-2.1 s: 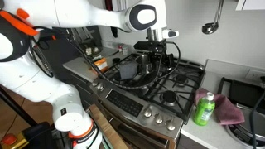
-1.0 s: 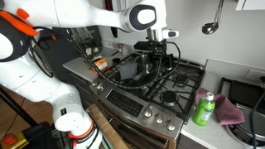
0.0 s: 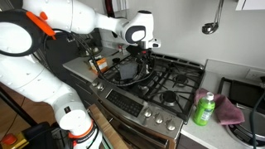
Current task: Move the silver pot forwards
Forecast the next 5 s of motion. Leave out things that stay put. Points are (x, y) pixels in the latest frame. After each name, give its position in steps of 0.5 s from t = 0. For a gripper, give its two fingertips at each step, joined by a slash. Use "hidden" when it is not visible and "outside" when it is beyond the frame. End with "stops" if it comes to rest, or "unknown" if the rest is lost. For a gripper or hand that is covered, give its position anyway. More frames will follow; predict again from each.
silver pot: (145, 64) (145, 64) (145, 64) (145, 64) (145, 64) (145, 64) (144, 64) (144, 64) (143, 64) (142, 64) (137, 64)
gripper: (150, 71)/(142, 65) (148, 70)/(140, 64) (140, 64)/(133, 57) (133, 65)/(126, 56) (130, 68)/(124, 59) (129, 69)/(125, 61) (129, 67)/(128, 64) (131, 66)/(130, 65) (133, 65)/(133, 64) (132, 65)/(132, 64) (126, 68)/(126, 67)

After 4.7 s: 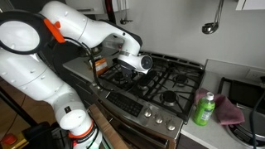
silver pot: (141, 64) (135, 65) (128, 67) (123, 68) (119, 68) stops
gray cloth: (127, 72) (123, 74) (118, 77) (114, 80) (111, 81) (111, 82) (112, 82) stops
gripper: (129, 66)/(128, 65) (126, 70)/(125, 68) (120, 73)/(119, 71) (113, 75)/(113, 74) (109, 78)/(108, 76) (110, 78)/(109, 77) (111, 77)/(111, 76) (115, 79)/(111, 72) (121, 80)/(114, 70) (125, 70)/(116, 60) (129, 60)/(119, 52)

